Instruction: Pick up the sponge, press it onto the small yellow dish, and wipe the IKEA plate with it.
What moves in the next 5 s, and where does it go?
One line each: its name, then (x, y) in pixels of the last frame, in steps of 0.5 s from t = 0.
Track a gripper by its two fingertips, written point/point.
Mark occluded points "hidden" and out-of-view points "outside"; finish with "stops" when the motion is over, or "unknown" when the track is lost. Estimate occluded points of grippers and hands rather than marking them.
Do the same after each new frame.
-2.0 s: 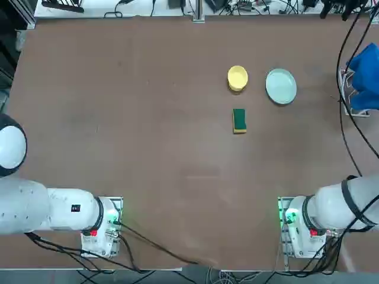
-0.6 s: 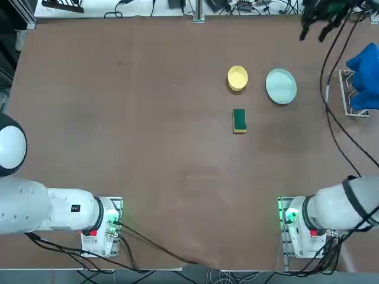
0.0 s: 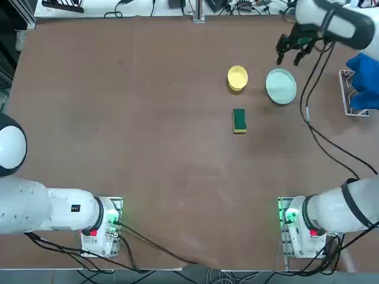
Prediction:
right gripper: (278, 64)/(296, 64) (258, 76)/(274, 78) (245, 87)/(261, 90) (233, 99)/(248, 102) (230, 109)/(246, 111) (230, 111)/(246, 114) (232, 115)/(246, 117) (232, 123)/(246, 124) (232, 124)/(247, 125) stops

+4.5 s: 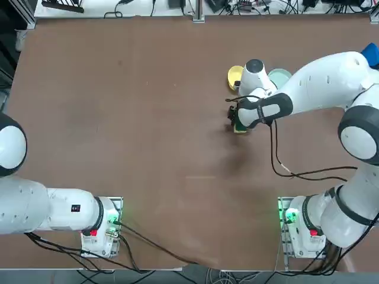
green and yellow sponge: (239, 121) (240, 121) (240, 121) (240, 120) (239, 115) (237, 111) (239, 97) (241, 80) (243, 68) (244, 71) (241, 78)
right gripper: (233, 125)/(247, 126) (234, 125)/(246, 126) (235, 125)/(246, 126) (236, 124)/(245, 124) (235, 119)/(243, 120) (235, 115)/(241, 116) (237, 101)/(243, 102) (240, 83)/(245, 85) (242, 71)/(247, 73) (243, 74)/(247, 76) (241, 80)/(245, 82)

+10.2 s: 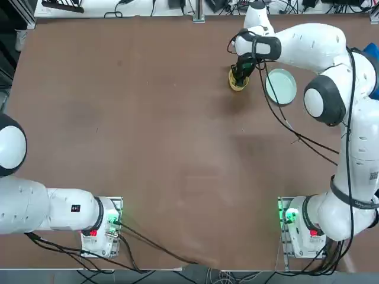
green and yellow sponge: (238, 82) (239, 76) (239, 71) (243, 65) (262, 67) (280, 73) (280, 86) (282, 92) (285, 91) (286, 87) (281, 84)
right gripper: (237, 84)/(241, 86) (237, 78)/(242, 80) (238, 73)/(242, 75) (242, 68)/(247, 70) (262, 68)/(266, 70) (279, 75)/(284, 77) (279, 88)/(283, 90) (281, 94)/(286, 97) (285, 92)/(289, 95) (285, 89)/(290, 91) (280, 86)/(285, 88)

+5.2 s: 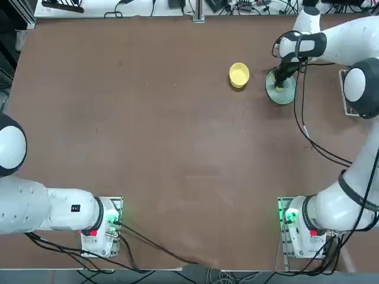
green and yellow sponge: (277, 83) (273, 86) (274, 91) (280, 96) (288, 92) (287, 87) (281, 85) (278, 86) (275, 86) (277, 90) (280, 94)
right gripper: (276, 85)/(281, 88) (272, 88)/(277, 91) (273, 93)/(278, 95) (280, 98)/(284, 100) (287, 94)/(292, 96) (286, 89)/(291, 92) (280, 88)/(285, 90) (277, 88)/(282, 90) (274, 88)/(279, 91) (276, 92)/(281, 94) (279, 96)/(284, 98)

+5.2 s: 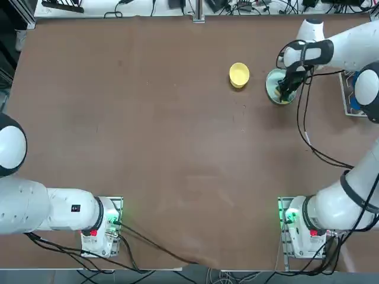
green and yellow sponge: (281, 96) (286, 88) (287, 79) (283, 69) (260, 75) (244, 90) (239, 111) (239, 121) (240, 125) (242, 126) (243, 127)
right gripper: (281, 98)/(285, 101) (285, 90)/(290, 93) (286, 82)/(291, 84) (282, 72)/(287, 75) (259, 78)/(264, 80) (243, 95)/(248, 96) (237, 116)/(243, 117) (237, 126)/(243, 127) (238, 130)/(245, 131) (240, 131)/(247, 131) (239, 131)/(249, 132)

